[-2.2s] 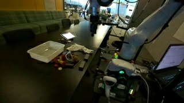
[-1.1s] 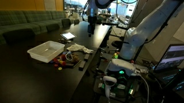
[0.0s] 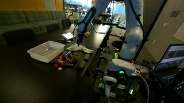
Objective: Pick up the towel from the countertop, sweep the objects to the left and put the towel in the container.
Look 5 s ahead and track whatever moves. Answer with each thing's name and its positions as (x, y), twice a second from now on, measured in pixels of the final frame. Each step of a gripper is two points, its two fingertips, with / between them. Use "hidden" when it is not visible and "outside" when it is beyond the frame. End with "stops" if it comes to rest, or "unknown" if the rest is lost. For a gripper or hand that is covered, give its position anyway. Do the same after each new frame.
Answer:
white towel: (80, 49) (80, 49) (80, 49) (80, 49) (80, 49) (80, 49) (81, 49) (84, 48) (90, 47) (94, 46) (94, 50)
gripper: (81, 43)/(79, 46) (82, 44)/(79, 47) (83, 46)/(80, 48) (83, 47)/(80, 49) (83, 49)/(81, 51) (84, 50)/(82, 52) (84, 49)/(84, 50) (88, 45)/(87, 46) (93, 41)/(93, 42) (97, 39)/(97, 40) (96, 46)/(96, 46)

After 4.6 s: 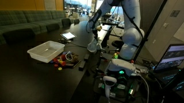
white towel: (94, 46) (94, 51) (91, 56) (88, 60) (85, 66) (81, 73) (77, 81) (78, 73) (85, 59) (87, 51) (83, 52)
gray rectangular block: (82, 66) (82, 66) (82, 66) (80, 68) (77, 73) (72, 78) (68, 83) stops
gray rectangular block: (87, 57) (86, 57) (86, 58) (83, 62) (77, 67) (70, 72) (63, 76) stops
gripper: (97, 40)/(97, 40) (95, 48)/(95, 48) (90, 54)/(91, 55) (88, 58)/(88, 59) (85, 63)/(85, 65) (81, 70)/(80, 72) (75, 76)/(73, 77) (77, 70)/(75, 71) (87, 51)/(87, 51) (90, 43)/(89, 43) (84, 47)/(83, 48)

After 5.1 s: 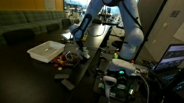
white towel: (83, 53) (85, 57) (83, 60) (79, 63) (75, 71) (72, 80) (71, 76) (75, 65) (80, 50) (80, 42) (77, 52)
gray rectangular block: (68, 85) (68, 85) (68, 85) (68, 85) (66, 87) (63, 91) (62, 93) stops
gray rectangular block: (62, 77) (62, 77) (62, 77) (62, 77) (59, 78) (56, 80) stops
brown plush toy: (73, 59) (73, 59) (71, 60) (68, 62) (66, 64) stops
white cable: (69, 56) (69, 56) (68, 57) (66, 58) hidden hidden (64, 60) stops
thin wooden stick: (76, 64) (76, 64) (74, 67) (71, 70) (66, 74) (63, 78) stops
yellow disc: (60, 69) (60, 69) (60, 69) (60, 69) (57, 71) (56, 72) stops
red disc: (56, 66) (56, 66) (56, 66) (55, 66) (52, 66) (50, 66) stops
yellow and orange spool: (62, 63) (62, 63) (62, 63) (60, 64) (55, 65) (53, 65) stops
small blue cloth: (68, 54) (68, 54) (68, 54) hidden hidden hidden (71, 58) hidden (71, 58) stops
gripper: (83, 50)/(83, 51) (84, 57)/(84, 58) (80, 62)/(79, 63) (75, 64)/(74, 65) (68, 73)/(67, 74) (64, 83)/(63, 85) (67, 75)/(67, 76) (77, 58)/(77, 58) (84, 41)/(83, 40) (81, 35)/(80, 35) (78, 49)/(78, 50)

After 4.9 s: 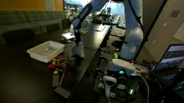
white towel: (77, 50) (78, 56) (77, 56) (75, 59) (72, 67) (69, 78) (70, 79) (77, 69) (79, 60) (77, 57) (73, 56)
gray rectangular block: (62, 93) (62, 93) (62, 93) (63, 93) (62, 96) (63, 98) stops
gray rectangular block: (56, 81) (56, 81) (56, 81) (55, 82) (48, 88) (40, 95) (38, 96) stops
brown plush toy: (66, 66) (66, 66) (66, 66) (64, 68) (56, 75) (46, 82) (44, 83) stops
white cable: (65, 60) (65, 61) (64, 61) (60, 64) (52, 68) (45, 72) (46, 73) (48, 73) stops
thin wooden stick: (62, 78) (62, 78) (62, 78) (62, 79) (58, 87) (53, 95) (52, 96) stops
yellow disc: (56, 72) (56, 72) (56, 72) (52, 75) (40, 84) (29, 92) (27, 93) stops
red disc: (50, 66) (50, 66) (50, 66) (49, 67) (48, 71) (46, 75) stops
yellow and orange spool: (53, 65) (53, 65) (53, 65) (51, 66) (46, 66) (43, 67) stops
yellow and orange spool: (55, 61) (55, 61) (55, 61) (54, 61) (51, 62) stops
red plush ball: (61, 59) (61, 59) (61, 59) (59, 59) (55, 63) (53, 66) stops
small blue cloth: (71, 58) (71, 58) (70, 59) (67, 62) hidden hidden (58, 72) stops
gripper: (79, 46)/(78, 46) (79, 55)/(78, 56) (77, 57)/(76, 58) (73, 60)/(72, 61) (68, 68)/(67, 69) (62, 79)/(60, 81) (64, 80)/(63, 82) (77, 69)/(75, 70) (80, 60)/(78, 61) (74, 56)/(73, 57) (68, 55)/(67, 56)

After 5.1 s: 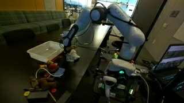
white towel: (72, 56) (68, 58) (65, 61) (61, 65) (58, 71) (57, 73) (61, 69) (67, 62) (71, 57) (69, 58) (64, 62)
gray rectangular block: (38, 96) (38, 96) (38, 96) (38, 96) (33, 102) hidden hidden hidden hidden hidden hidden
brown plush toy: (43, 84) (43, 84) (43, 84) (43, 84) (39, 90) (36, 94) stops
white cable: (48, 73) (48, 73) (48, 74) (47, 75) (44, 82) (43, 85) stops
thin wooden stick: (52, 96) (52, 96) (52, 96) (52, 96) (50, 101) hidden hidden hidden hidden hidden hidden
yellow disc: (27, 94) (27, 94) (27, 94) (27, 94) (20, 100) hidden hidden hidden hidden hidden hidden
red disc: (46, 75) (46, 75) (46, 75) (46, 76) (43, 80) (42, 82) stops
yellow and orange spool: (43, 67) (43, 67) (42, 67) (38, 69) (35, 71) stops
yellow and orange spool: (50, 63) (50, 63) (49, 63) (45, 65) (42, 67) (43, 68) stops
red plush ball: (53, 67) (53, 67) (52, 68) (51, 70) (47, 77) (45, 80) stops
small blue cloth: (59, 72) (59, 72) (59, 73) (59, 74) (57, 80) (56, 84) stops
gripper: (67, 55)/(66, 56) (63, 57)/(62, 58) (59, 61)/(57, 62) (54, 66)/(53, 67) (50, 73)/(48, 74) (48, 77)/(46, 78) (57, 72)/(56, 73) (69, 62)/(67, 63) (73, 57)/(72, 58) (70, 58)/(68, 58) (61, 62)/(59, 63)

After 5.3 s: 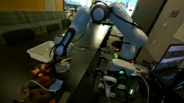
white towel: (61, 65) (54, 72) (48, 65) (42, 57) (39, 47) (42, 45) (44, 52) stops
gripper: (57, 65)/(55, 66) (48, 72)/(46, 73) (43, 76)/(40, 77) (36, 61)/(33, 61) (37, 39)/(35, 39) (40, 32)/(37, 32) (44, 34)/(37, 34) (50, 32)/(42, 32) (62, 30)/(56, 31) (73, 33)/(68, 34) (78, 35)/(74, 36)

